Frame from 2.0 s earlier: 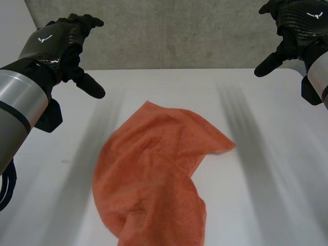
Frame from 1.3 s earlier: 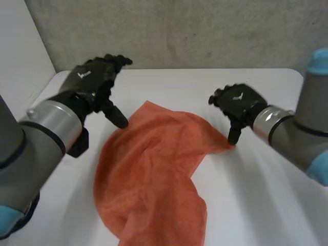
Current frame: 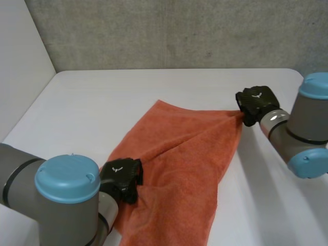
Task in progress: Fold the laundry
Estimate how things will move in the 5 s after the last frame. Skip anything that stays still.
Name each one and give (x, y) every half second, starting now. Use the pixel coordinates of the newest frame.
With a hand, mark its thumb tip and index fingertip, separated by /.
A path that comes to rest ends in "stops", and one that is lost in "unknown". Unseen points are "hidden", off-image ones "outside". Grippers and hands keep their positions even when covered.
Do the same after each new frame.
orange towel: (174, 171) (162, 166) (163, 152) (163, 152) (163, 152) (163, 152) (163, 152) (163, 152) (164, 148) (156, 143) (175, 146)
left robot hand: (133, 199)/(139, 181) (128, 140)/(133, 125) (122, 136)/(134, 93) (101, 210)/(113, 165) (97, 222)/(108, 181) (96, 214)/(106, 180) (94, 201)/(101, 179) (91, 193)/(97, 176) (88, 190)/(95, 170) (54, 153)/(60, 136) (73, 134)/(79, 122)
right robot hand: (248, 123)/(241, 110) (270, 136)/(263, 124) (269, 142)/(262, 129) (268, 142)/(261, 129) (267, 144)/(260, 130) (266, 146)/(259, 132) (266, 147)/(259, 133) (266, 148)/(259, 133) (271, 148)/(263, 133) (298, 142)/(285, 128) (294, 126)/(281, 113)

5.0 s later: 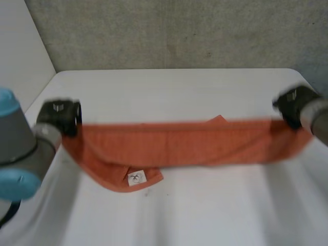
orange towel: (175, 146) (182, 15) (174, 116) (176, 139) (177, 134) (179, 132) (179, 132) (181, 131) (209, 134) (181, 140) (180, 141)
left robot hand: (73, 134)/(79, 122) (47, 14)/(49, 1) (85, 139)/(89, 125) (54, 156)/(62, 142) (83, 119)/(88, 98) (93, 105)/(97, 63) (98, 135)/(105, 86) (98, 138)/(104, 90) (97, 140)/(104, 91) (107, 134)/(115, 84) (135, 140)/(145, 92)
right robot hand: (294, 126)/(281, 113) (309, 10)/(305, 0) (262, 143)/(253, 128) (296, 163)/(281, 149) (265, 118)/(256, 101) (270, 99)/(264, 63) (280, 153)/(274, 125) (291, 141)/(285, 128) (247, 104)/(236, 85) (196, 128)/(177, 94) (226, 152)/(218, 133)

